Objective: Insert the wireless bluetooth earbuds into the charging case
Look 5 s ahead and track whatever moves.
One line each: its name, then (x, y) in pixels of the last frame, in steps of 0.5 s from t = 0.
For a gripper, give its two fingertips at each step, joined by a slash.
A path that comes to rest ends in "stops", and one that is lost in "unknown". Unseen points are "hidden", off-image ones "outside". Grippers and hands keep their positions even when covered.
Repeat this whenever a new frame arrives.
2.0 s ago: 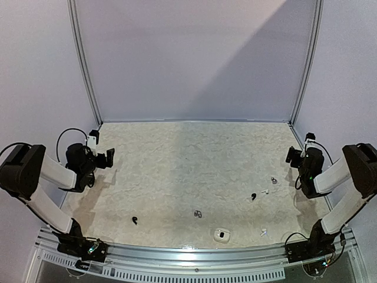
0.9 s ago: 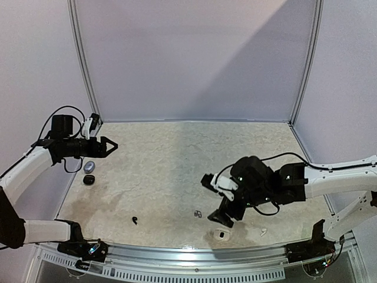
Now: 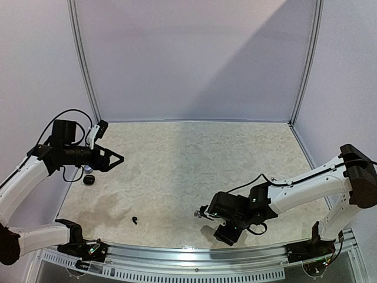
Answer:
white charging case: hidden hidden hidden hidden hidden (151, 139) (150, 144) (150, 147) (151, 148) stops
robot's left gripper: (111, 155)/(124, 159) (120, 150)/(129, 153) (147, 130)/(150, 136) (157, 136)/(159, 139) (156, 137)/(157, 139) (148, 141)/(148, 148) (148, 145)/(147, 152) (148, 147)/(146, 155) (150, 149)/(149, 160) (151, 151)/(150, 158) (152, 152)/(150, 159)
robot's right gripper: (218, 239)/(227, 224) (200, 204)/(207, 192) (160, 145)/(168, 129) (151, 144)/(158, 129) (147, 151)/(159, 122) (163, 150)/(175, 115) (154, 158)/(158, 142) (153, 155)/(154, 148) (156, 155)/(157, 148) (157, 154)/(158, 147) (155, 155)/(160, 138)

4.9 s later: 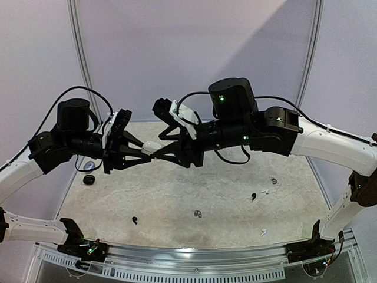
white charging case: (153, 149) (153, 153) (153, 157) (161, 156) (159, 150) (153, 149) stops
white earbud: (263, 232) (263, 232) (263, 232) (263, 232) (263, 232) (263, 232) (263, 232) (263, 232) (263, 233) (263, 233) (257, 217)
robot's left gripper: (152, 152)/(151, 159) (150, 153)/(149, 162) (150, 159)/(149, 168) (158, 160)/(159, 166) (156, 155)/(158, 161) (151, 154)/(153, 160) stops
robot's right gripper: (155, 155)/(160, 138) (155, 155)/(161, 140) (157, 149)/(163, 135) (160, 119)/(170, 103) (224, 149)/(244, 147) (262, 214)/(275, 215) (260, 223)/(268, 226) (262, 228)/(269, 229) (261, 229)/(266, 230) (261, 230)/(265, 231) (253, 213)/(257, 214)

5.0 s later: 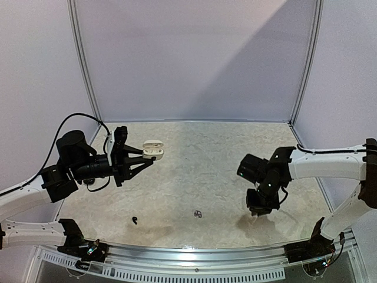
white charging case: (153, 150) (154, 136) (151, 124) stops
white earbud: (256, 216) (205, 109) hidden hidden hidden (153, 119) (153, 119) hidden hidden hidden hidden
robot's left gripper: (151, 155)/(152, 161) (152, 142)/(154, 148) (149, 129)/(152, 135) stops
robot's right gripper: (253, 213)/(257, 214) (204, 111)/(208, 110) (157, 107)/(161, 102) (150, 113)/(154, 108) (154, 113)/(158, 108) (154, 115)/(158, 110) (154, 118)/(158, 113) (153, 120)/(157, 115) (152, 120)/(156, 115) stops

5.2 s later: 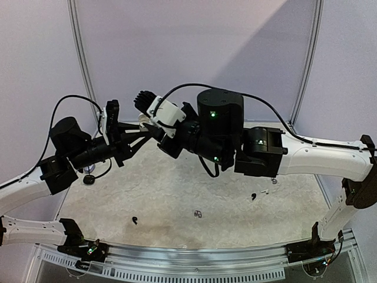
robot's right gripper: (145, 124)/(153, 112) (199, 58)/(217, 55) (264, 146)/(280, 151) (263, 182)/(280, 184) (260, 189)/(275, 191) (261, 189)/(275, 192) (264, 192)/(278, 194) (266, 194)/(280, 196) (262, 190)/(275, 191) (263, 189)/(272, 192) (265, 190)/(271, 192)

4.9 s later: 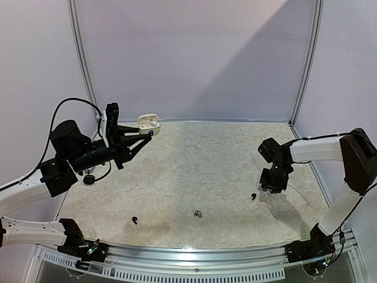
white charging case: (148, 124) (148, 124) (148, 123) (146, 112) (143, 108) (140, 106) (138, 104) (137, 104) (137, 104) (139, 106) (140, 108)
white earbud: (153, 123) (153, 123) (153, 122) (151, 111) (148, 106) (144, 105) (142, 104) hidden hidden hidden hidden
white earbud: (266, 193) (268, 193) (259, 154) (192, 96) (151, 88) (141, 92) (137, 96) (134, 100) (133, 105) (134, 108) (134, 109)
robot's left gripper: (148, 132)/(150, 137) (148, 132)/(150, 137) (147, 130)/(150, 135) (145, 118)/(149, 123) (143, 115)/(147, 119) (139, 111)/(144, 115) (138, 109)/(143, 113) (137, 108)/(142, 112) (137, 109)/(142, 113) (137, 112)/(142, 116) (138, 113)/(143, 117)
robot's right gripper: (265, 190)/(271, 192) (267, 190)/(271, 191) (257, 150)/(260, 151) (189, 78)/(194, 78) (144, 84)/(149, 82) (137, 81)/(142, 79) (132, 90)/(137, 88) (131, 92)/(135, 90) (129, 97)/(134, 95) (131, 100)/(135, 99) (132, 101)/(137, 100)

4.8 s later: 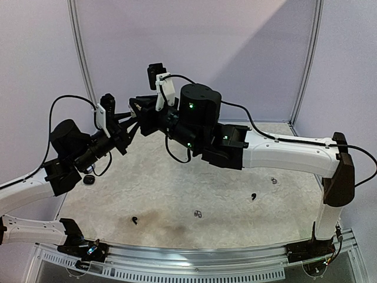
white charging case: (140, 108) (140, 108) (140, 109) (140, 110) (140, 109) (149, 130) (152, 142) (150, 136) (148, 127) (146, 127) (146, 133)
white earbud: (134, 109) (134, 110) hidden hidden hidden (148, 139) hidden hidden hidden hidden hidden
robot's left gripper: (138, 113)/(143, 117) (138, 114)/(143, 118) (138, 115)/(143, 119) (138, 116)/(143, 120) (139, 116)/(143, 120) (146, 134)/(149, 141) (149, 139)/(152, 147) (153, 134)/(156, 141) (150, 116)/(153, 116) (144, 139)/(147, 136) (142, 145)/(150, 138)
robot's right gripper: (132, 101)/(137, 100) (133, 102)/(137, 100) (134, 106)/(140, 105) (132, 108)/(141, 105) (133, 107)/(148, 102) (140, 85)/(161, 76) (146, 129)/(165, 121) (204, 106)/(224, 104) (242, 128)/(260, 129) (224, 119)/(241, 118) (224, 120)/(241, 119)

